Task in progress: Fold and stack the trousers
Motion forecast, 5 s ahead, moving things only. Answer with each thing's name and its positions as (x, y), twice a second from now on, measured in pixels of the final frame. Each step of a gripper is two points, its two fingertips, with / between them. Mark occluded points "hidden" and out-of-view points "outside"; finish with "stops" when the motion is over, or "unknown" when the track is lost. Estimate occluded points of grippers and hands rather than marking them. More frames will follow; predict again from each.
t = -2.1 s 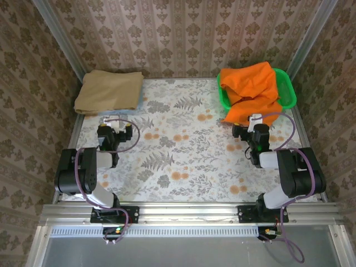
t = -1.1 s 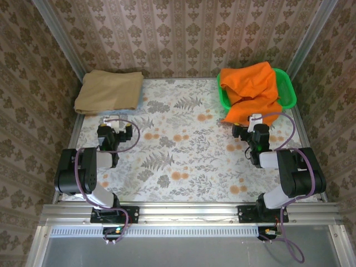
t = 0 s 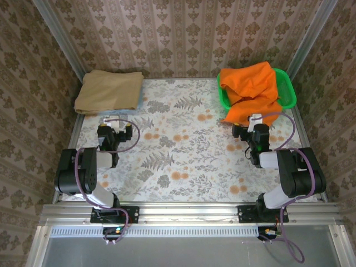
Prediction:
robot's left gripper: (108, 124)/(127, 124) (109, 124)/(128, 125) (108, 124)/(127, 125) (85, 104)/(109, 99) (111, 126)/(119, 118) (122, 127)/(131, 120) (131, 132)/(140, 126) (136, 132)/(145, 126) (139, 133)/(149, 128) (140, 132)/(149, 128) (143, 133)/(153, 129)
robot's right gripper: (237, 124)/(256, 124) (237, 124)/(256, 124) (237, 124)/(256, 124) (238, 88)/(260, 89) (242, 85)/(259, 91) (238, 90)/(256, 91) (238, 87)/(244, 87) (239, 70)/(240, 70) (222, 79)/(236, 79) (230, 78)/(231, 78) (234, 52)/(236, 52)

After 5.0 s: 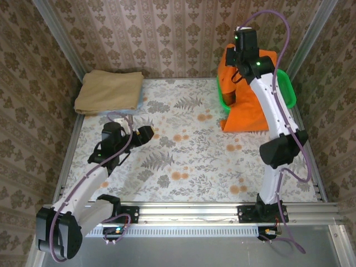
orange trousers: (248, 91) (233, 99) (197, 116) (196, 136) (195, 147) (196, 146) (196, 146) (195, 143) (189, 131) (186, 128) (194, 138)
robot's left gripper: (143, 133)/(153, 129) (140, 131)/(150, 128) (130, 131)/(141, 127) (120, 136)/(132, 130) (139, 142)/(154, 140) (110, 136)/(125, 127) (92, 143)/(99, 128) (93, 139)/(100, 125) (104, 132)/(112, 121) (145, 136)/(158, 137) (184, 137)/(193, 143)
robot's right gripper: (235, 53)/(237, 53) (211, 60)/(213, 60) (178, 99)/(180, 99) (182, 139)/(191, 135) (232, 112)/(248, 117) (169, 163)/(180, 156) (138, 193)/(144, 181) (149, 176)/(149, 175) (152, 92)/(153, 91) (165, 74)/(166, 74) (193, 97)/(194, 96)

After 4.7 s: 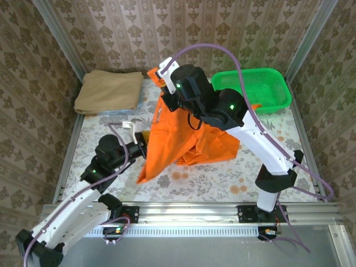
orange trousers: (187, 132) (198, 141) (209, 150) (219, 159) (219, 159) (219, 156) (216, 152) (210, 156) (203, 160) (198, 162) (196, 162)
green plastic basket: (251, 91) (251, 91) (251, 91) (251, 91) (251, 90) (250, 90) (253, 90) (259, 89) (265, 87) (269, 86) (271, 86)
robot's left gripper: (158, 133)/(168, 139) (210, 145)/(219, 152) (234, 152)/(243, 155) (184, 110)/(200, 111) (186, 129)/(196, 130) (194, 129)/(195, 129) (188, 123)/(190, 123) (185, 145)/(186, 146) (174, 132)/(175, 132) (178, 128)/(179, 128) (169, 121)/(170, 122)
robot's right gripper: (167, 84)/(168, 83) (227, 109)/(229, 109) (261, 122)/(277, 130) (241, 132)/(255, 140) (228, 115)/(236, 120) (233, 103)/(234, 104) (204, 81)/(205, 81) (165, 106)/(176, 104) (207, 98)/(217, 100) (220, 89)/(230, 92) (230, 131)/(244, 137)

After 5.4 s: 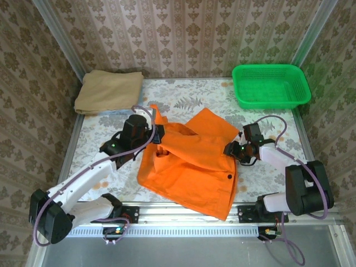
orange trousers: (190, 160) (205, 151) (228, 153) (231, 156) (231, 156) (225, 156) (215, 156) (207, 156) (205, 157) (204, 158) (200, 161)
robot's left gripper: (161, 127)/(163, 127) (176, 124)/(177, 124) (206, 118)/(224, 125) (130, 123)/(145, 117) (142, 124)/(150, 120) (147, 119)/(148, 119) (124, 98)/(125, 98) (102, 165)/(103, 164) (102, 165)/(112, 158) (96, 143)/(108, 133) (115, 125)/(126, 118)
robot's right gripper: (225, 152)/(233, 156) (248, 122)/(248, 123) (295, 136)/(296, 136) (279, 128)/(289, 136) (248, 135)/(258, 139) (230, 147)/(241, 150) (215, 148)/(227, 150) (212, 148)/(224, 149) (193, 171)/(206, 167) (182, 178)/(186, 175) (207, 180)/(208, 179)

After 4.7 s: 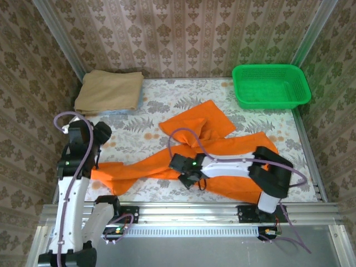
orange trousers: (204, 159) (197, 163) (197, 163) (197, 163) (197, 163) (196, 162) (195, 163) (193, 164) (191, 165) (189, 165) (187, 166)
robot's left gripper: (94, 137)/(104, 127) (143, 112)/(156, 107) (177, 93)/(190, 95) (182, 113)/(189, 116) (177, 113)/(177, 113) (178, 111)/(189, 116) (185, 116)/(185, 116) (156, 135)/(157, 135) (146, 157)/(146, 157) (131, 136)/(143, 134) (134, 133)/(141, 132)
robot's right gripper: (189, 177)/(189, 177) (208, 184)/(220, 178) (231, 139)/(246, 142) (228, 140)/(242, 143) (228, 142)/(242, 145) (228, 141)/(242, 144) (228, 141)/(242, 143) (228, 140)/(241, 143) (227, 139)/(241, 141) (225, 138)/(239, 140) (224, 138)/(238, 140)

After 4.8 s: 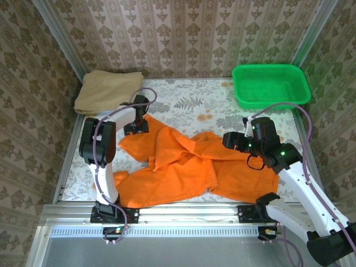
orange trousers: (187, 166) (187, 166) (186, 166) (182, 164) (180, 164) (180, 165) (181, 163) (183, 160) (184, 158) (186, 156) (185, 154)
robot's left gripper: (130, 133)/(142, 132) (141, 135)/(141, 134) (132, 128)/(132, 128) (92, 123)/(92, 122) (82, 132)/(83, 130) (104, 126)/(107, 122) (110, 125)/(112, 123) (114, 128)/(117, 125) (121, 128)/(124, 125) (131, 147)/(135, 144) (133, 143)/(135, 140)
robot's right gripper: (225, 138)/(238, 140) (225, 135)/(238, 137) (226, 134)/(239, 136) (227, 133)/(241, 136) (253, 121)/(268, 129) (253, 132)/(263, 136) (260, 127)/(260, 127) (274, 110)/(274, 110) (277, 98)/(286, 105) (235, 129)/(246, 133) (228, 153)/(239, 157)

